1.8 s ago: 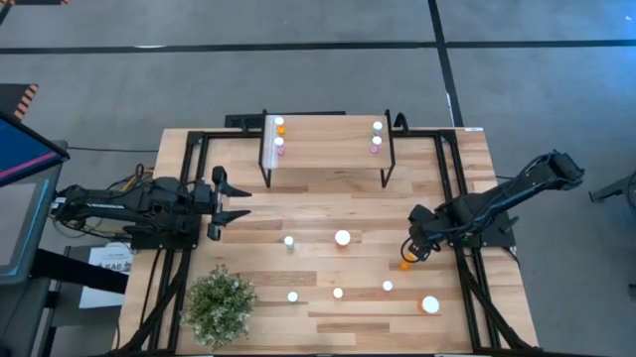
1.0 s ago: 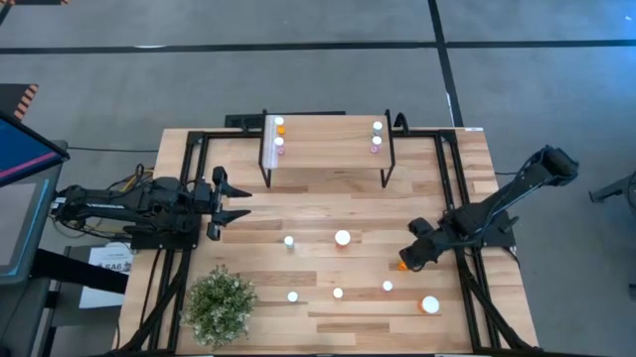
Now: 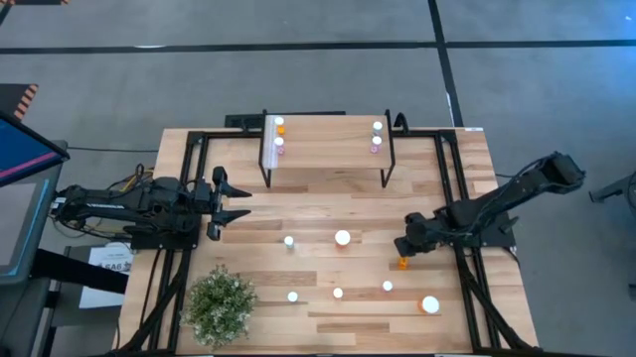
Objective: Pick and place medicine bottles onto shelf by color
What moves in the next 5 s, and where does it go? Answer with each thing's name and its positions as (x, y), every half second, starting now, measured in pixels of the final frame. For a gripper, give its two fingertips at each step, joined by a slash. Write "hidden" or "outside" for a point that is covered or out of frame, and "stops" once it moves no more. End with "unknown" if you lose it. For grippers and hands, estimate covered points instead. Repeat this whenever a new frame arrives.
small orange medicine bottle: (402, 261) (406, 261) (406, 260) (405, 262) (404, 262) (404, 261) (404, 260) (394, 243) (377, 216) (364, 172) (354, 126)
robot's right gripper: (399, 255)/(410, 252) (402, 255)/(410, 253) (400, 251)/(410, 247) (402, 261)/(413, 258) (401, 264)/(412, 263) (399, 255)/(410, 253) (401, 255)/(409, 254) (395, 253)/(401, 252) (376, 232)/(379, 229) (361, 163)/(366, 157) (350, 120)/(356, 114)

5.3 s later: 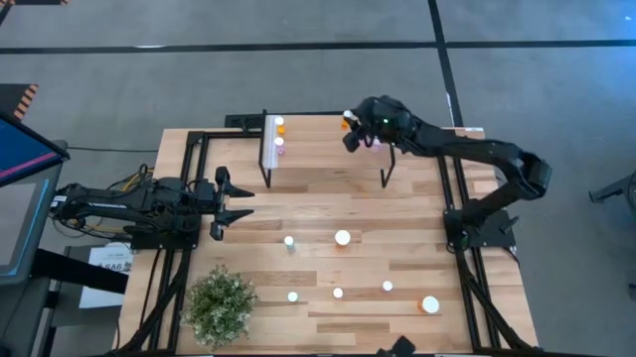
robot's right gripper: (344, 117)/(350, 111) (340, 122)/(346, 116) (340, 123)/(347, 116) (340, 125)/(348, 117) (346, 125)/(355, 113) (350, 164)/(356, 150) (346, 227)/(347, 211) (343, 241)/(344, 226) (346, 244)/(348, 229) (341, 247)/(344, 227) (339, 246)/(344, 222)

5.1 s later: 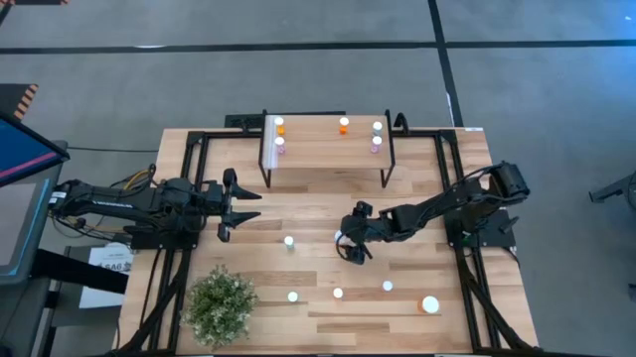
large orange medicine bottle: (342, 240) (342, 240) (342, 240) (341, 236) (342, 223) (346, 181) (349, 147) stops
robot's right gripper: (339, 246)/(344, 223) (338, 247)/(341, 229) (337, 245)/(340, 230) (337, 244)/(340, 231) (336, 231)/(338, 217) (335, 180)/(340, 167) (344, 148)/(351, 137) stops

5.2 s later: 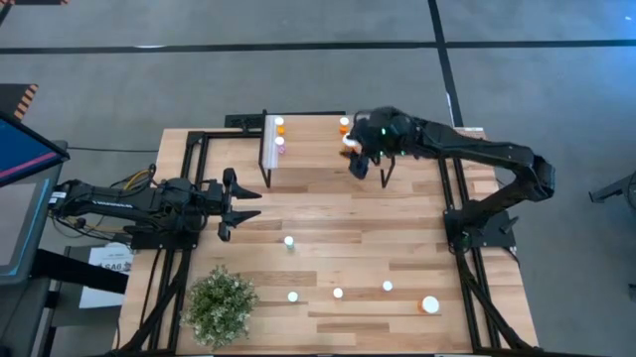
small green medicine bottle: (289, 243) (289, 243) (289, 243) (289, 243) (289, 243) (289, 243) (290, 243) (290, 243) (293, 240) (299, 235) (307, 234)
robot's left gripper: (262, 197)/(261, 211) (266, 208)/(263, 222) (280, 230)/(277, 244) (290, 234)/(288, 247) (288, 233)/(287, 245) (284, 234)/(283, 246) (288, 237)/(288, 249) (290, 238)/(289, 250) (290, 240)/(290, 247) (298, 237)/(298, 242) (310, 232)/(310, 238)
robot's right gripper: (339, 154)/(347, 139) (337, 204)/(341, 185) (336, 232)/(339, 213) (335, 234)/(338, 214) (335, 235)/(339, 215) (335, 235)/(339, 215) (335, 235)/(339, 215) (335, 235)/(339, 215) (335, 235)/(339, 215) (334, 233)/(337, 214) (323, 235)/(326, 216)

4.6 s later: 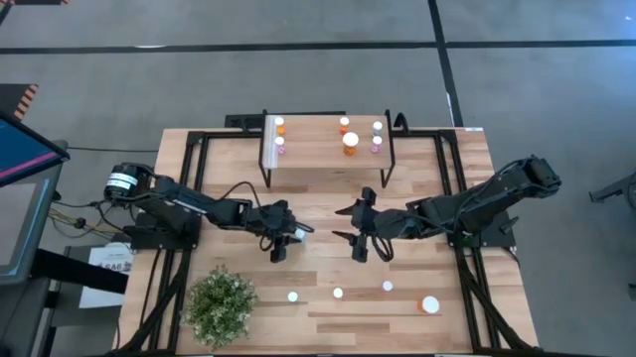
small green medicine bottle: (300, 234) (309, 234) (311, 233) (312, 233) (314, 232) (313, 228) (311, 222) (310, 216) (307, 157) (303, 130) (301, 126)
robot's left gripper: (300, 235)/(300, 240) (311, 233)/(311, 238) (312, 233)/(312, 239) (314, 233)/(313, 239) (316, 234)/(315, 240) (315, 234)/(315, 240) (314, 231)/(313, 241) (300, 214)/(301, 230) (285, 207)/(286, 223) (283, 202)/(284, 219) (272, 196)/(274, 213)
robot's right gripper: (332, 232)/(336, 213) (321, 235)/(324, 216) (311, 241)/(312, 224) (309, 241)/(310, 224) (310, 239)/(310, 226) (310, 237)/(310, 229) (310, 236)/(311, 228) (306, 219)/(307, 211) (296, 162)/(299, 154) (302, 121)/(306, 115) (294, 126)/(298, 119)

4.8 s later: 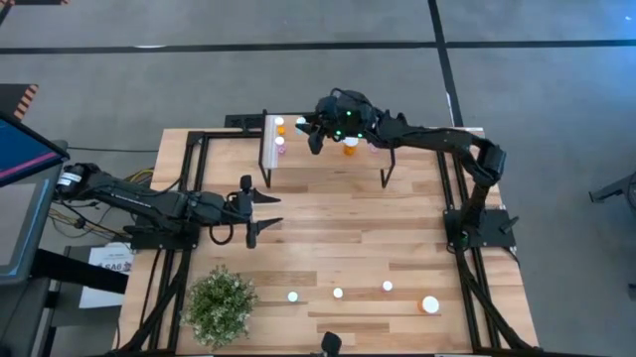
robot's left gripper: (281, 201)/(283, 217) (266, 194)/(268, 211) stops
robot's right gripper: (296, 125)/(299, 119) (296, 125)/(301, 119) (295, 131)/(299, 124) (295, 130)/(300, 122) (298, 130)/(304, 120) (311, 134)/(317, 123) (335, 227)/(335, 211) (383, 270)/(384, 254) (387, 283)/(390, 267) (386, 290)/(388, 274) (385, 293)/(388, 277)

